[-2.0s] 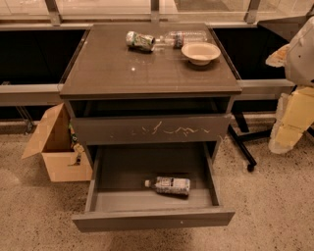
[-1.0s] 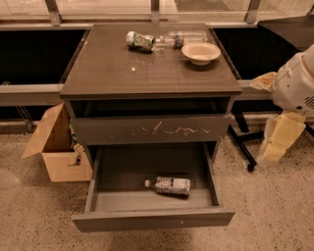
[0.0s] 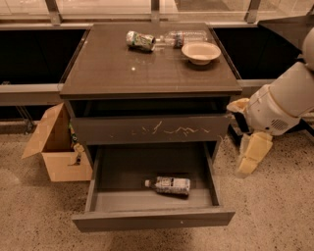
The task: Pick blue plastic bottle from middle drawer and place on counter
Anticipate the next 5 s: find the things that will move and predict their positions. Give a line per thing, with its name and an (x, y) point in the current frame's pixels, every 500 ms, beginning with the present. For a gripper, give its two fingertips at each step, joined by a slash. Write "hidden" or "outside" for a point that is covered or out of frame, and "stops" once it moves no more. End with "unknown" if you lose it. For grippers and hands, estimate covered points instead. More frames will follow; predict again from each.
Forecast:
gripper with yellow fingers: (240, 175)/(227, 107) (218, 189)/(210, 126) (198, 201)/(195, 144) (198, 202)/(194, 146) (199, 203)/(195, 150) (197, 201)/(194, 153) (190, 197)/(189, 151) (183, 196)/(185, 153) (178, 198)/(181, 157) (172, 200)/(177, 161) (170, 200)/(175, 167)

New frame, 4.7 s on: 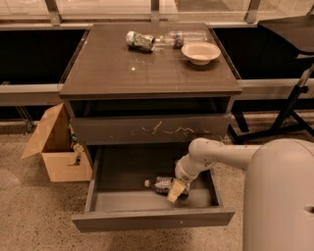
blue-labelled plastic tea bottle: (169, 185) (169, 185) (169, 183) (169, 179) (174, 172) (179, 167) (178, 168) (177, 163) (178, 152) (179, 138) (177, 121)
gripper with yellow fingers: (170, 201)/(175, 162) (170, 199)/(174, 169) (170, 194)/(174, 171) (171, 188)/(175, 170) (179, 181)/(180, 164) (187, 177)/(186, 158) (186, 177)/(184, 158) (187, 173)/(184, 152) (189, 162)/(185, 140) (191, 149)/(186, 125) (190, 133)/(184, 107)

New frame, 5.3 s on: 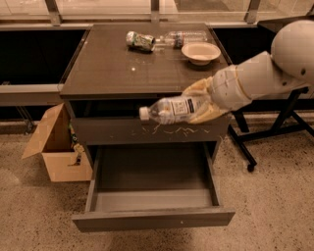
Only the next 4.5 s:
blue-labelled plastic tea bottle: (176, 110) (173, 91) (169, 83) (160, 66) (152, 53) (153, 52) (156, 56) (158, 62) (159, 64) (159, 65)
gripper with yellow fingers: (188, 122)/(182, 95) (185, 103)/(180, 76) (181, 95)/(177, 69) (171, 78)/(169, 53) (162, 65)/(161, 42) (159, 65)/(161, 42) (159, 67)/(164, 47) (161, 70)/(168, 44) (164, 73)/(175, 38) (169, 76)/(185, 30)

